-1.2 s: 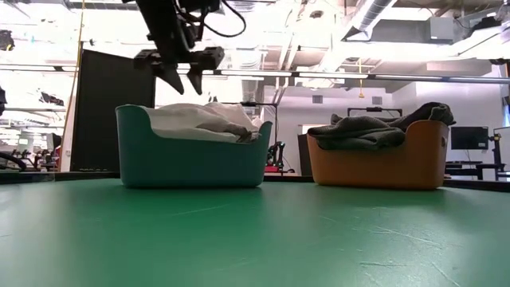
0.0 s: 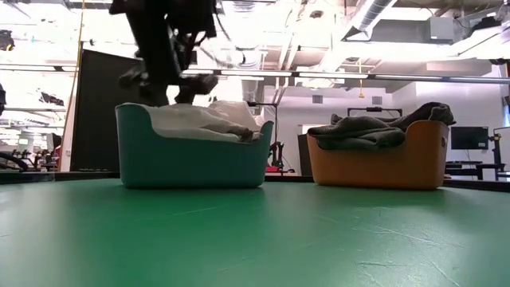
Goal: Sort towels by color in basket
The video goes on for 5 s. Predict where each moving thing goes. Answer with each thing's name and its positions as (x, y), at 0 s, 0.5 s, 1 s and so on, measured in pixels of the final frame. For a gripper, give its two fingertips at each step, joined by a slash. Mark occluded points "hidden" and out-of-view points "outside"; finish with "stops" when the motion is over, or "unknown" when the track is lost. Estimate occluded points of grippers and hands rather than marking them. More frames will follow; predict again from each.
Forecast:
robot's left gripper: (176, 114)/(191, 116) (183, 121)/(198, 121) (205, 53)/(218, 48) (204, 39)/(212, 21) (166, 41)/(168, 22) (149, 57)/(150, 47) (146, 80)/(147, 75) (145, 87)/(145, 87) (143, 98)/(143, 98) (138, 106)/(138, 106) (138, 107)/(138, 107)
robot's right gripper: outside outside outside outside/(370, 2) outside/(406, 6) outside/(416, 21) (417, 18)/(407, 48) (409, 45)/(402, 69) (406, 59)/(403, 68) (409, 90)/(406, 96) (409, 103)/(406, 107)

